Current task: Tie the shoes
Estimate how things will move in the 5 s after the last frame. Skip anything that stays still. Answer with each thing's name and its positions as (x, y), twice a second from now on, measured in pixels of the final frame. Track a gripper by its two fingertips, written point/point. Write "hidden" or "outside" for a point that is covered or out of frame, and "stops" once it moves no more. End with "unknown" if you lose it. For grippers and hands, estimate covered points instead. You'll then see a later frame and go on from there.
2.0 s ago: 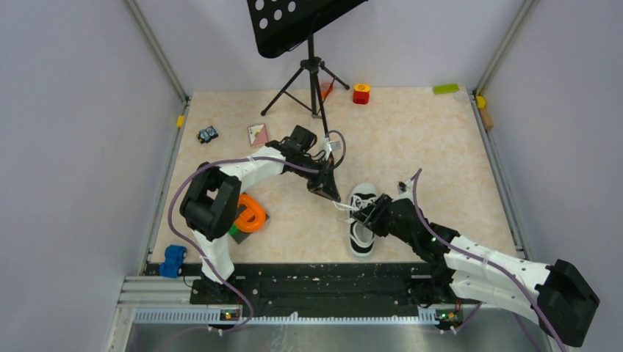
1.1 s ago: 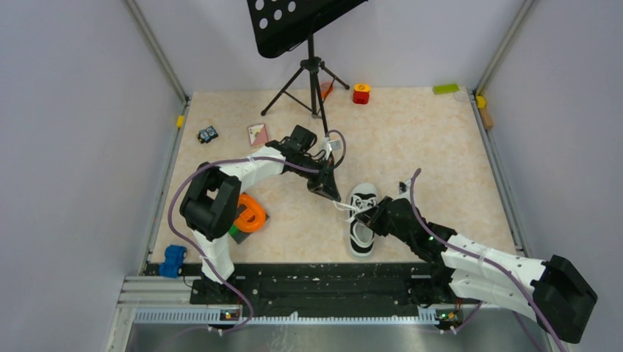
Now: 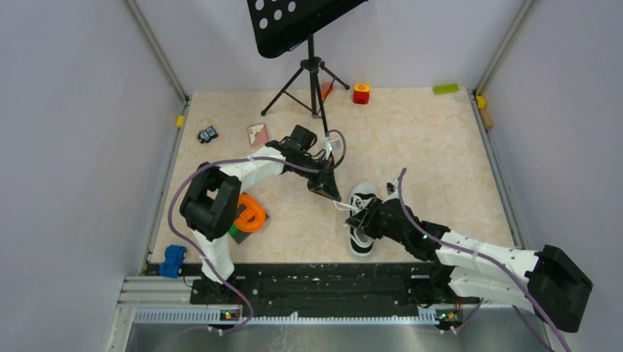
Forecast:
robot's left gripper: (340, 199)/(340, 199) (340, 199)/(340, 199) (340, 199)/(340, 199) (340, 199)/(340, 199) (340, 200)/(340, 200) (340, 200)/(340, 200) (340, 200)/(340, 200) (340, 200)/(340, 200) (340, 201)/(340, 201) (335, 209)/(335, 209) (332, 211)/(332, 211)
robot's right gripper: (347, 220)/(351, 222) (362, 211)/(367, 215) (363, 207)/(370, 210) (360, 204)/(366, 208) (363, 203)/(372, 205) (358, 204)/(370, 204) (359, 207)/(371, 207) (363, 207)/(369, 207) (367, 208)/(367, 208) (376, 210)/(376, 210) (381, 211)/(381, 211)

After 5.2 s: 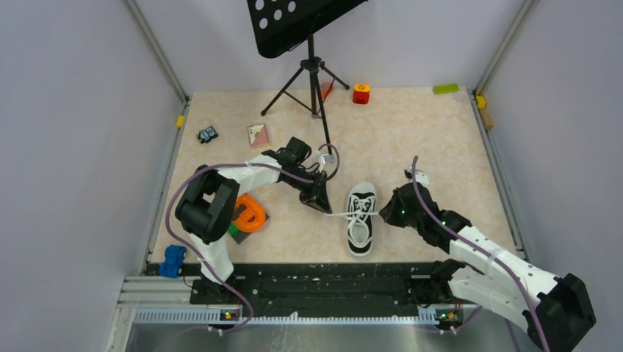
robot's left gripper: (331, 212)/(331, 212) (330, 211)/(330, 211) (330, 208)/(330, 208) (328, 211)/(328, 211) (328, 210)/(328, 210) (327, 214)/(327, 214) (334, 214)/(334, 214) (343, 201)/(343, 201) (345, 197)/(345, 197) (348, 190)/(348, 190) (349, 190)/(349, 190)
robot's right gripper: (382, 211)/(382, 211) (385, 214)/(385, 214) (390, 211)/(390, 211) (391, 215)/(391, 215) (392, 214)/(392, 214) (392, 214)/(392, 214) (389, 205)/(400, 209) (352, 208)/(363, 209) stops

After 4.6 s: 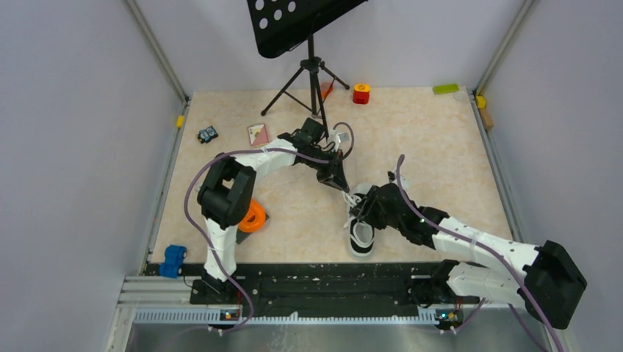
robot's right gripper: (351, 211)/(359, 215) (354, 207)/(363, 208) (342, 222)/(351, 211) (349, 219)/(356, 208) (354, 210)/(354, 210) (350, 212)/(355, 205) (346, 215)/(351, 207) (347, 210)/(347, 210) (334, 211)/(334, 211) (326, 214)/(326, 214) (316, 214)/(316, 214)

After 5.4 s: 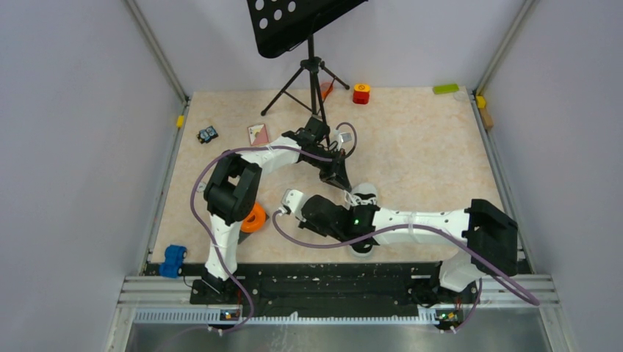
robot's left gripper: (351, 189)/(351, 189) (351, 189)/(351, 189) (349, 192)/(349, 192) (348, 195)/(348, 195) (349, 196)/(349, 196) (349, 197)/(349, 197) (349, 197)/(349, 197) (350, 197)/(350, 197) (349, 198)/(349, 198) (340, 204)/(340, 204) (332, 207)/(332, 207)
robot's right gripper: (312, 216)/(312, 216) (309, 220)/(313, 213) (334, 195)/(346, 187) (377, 209)/(384, 213) (370, 209)/(376, 213) (372, 207)/(379, 211) (371, 208)/(379, 212) (371, 213)/(375, 214) (374, 211)/(374, 211) (378, 209)/(378, 209) (379, 211)/(379, 211)

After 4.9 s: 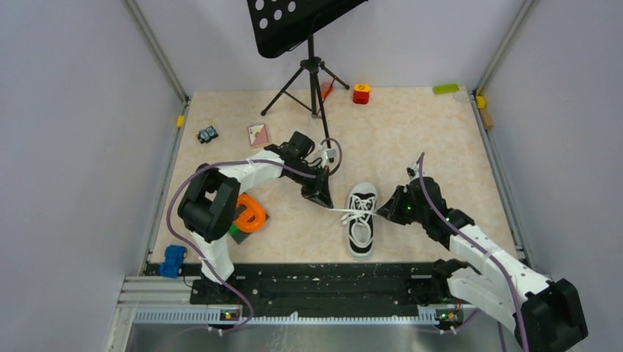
robot's right gripper: (379, 211)/(379, 211) (383, 212)/(383, 212) (389, 219)/(389, 219) (377, 206)/(383, 208) (372, 207)/(378, 211) (362, 210)/(370, 213) (367, 210)/(376, 212) (369, 210)/(372, 210) (375, 208)/(375, 208) (379, 209)/(379, 209) (383, 213)/(383, 213)

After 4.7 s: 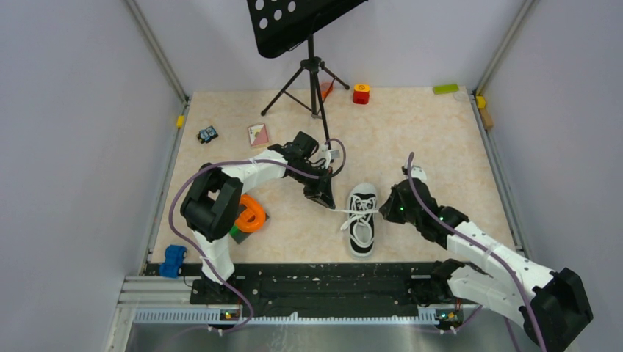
robot's right gripper: (381, 209)/(381, 209) (384, 216)/(384, 216) (379, 206)/(387, 209) (371, 209)/(378, 212) (372, 209)/(380, 212) (371, 206)/(380, 210) (374, 212)/(380, 215) (379, 212)/(379, 212) (386, 215)/(386, 215) (386, 216)/(386, 216) (384, 215)/(391, 218)

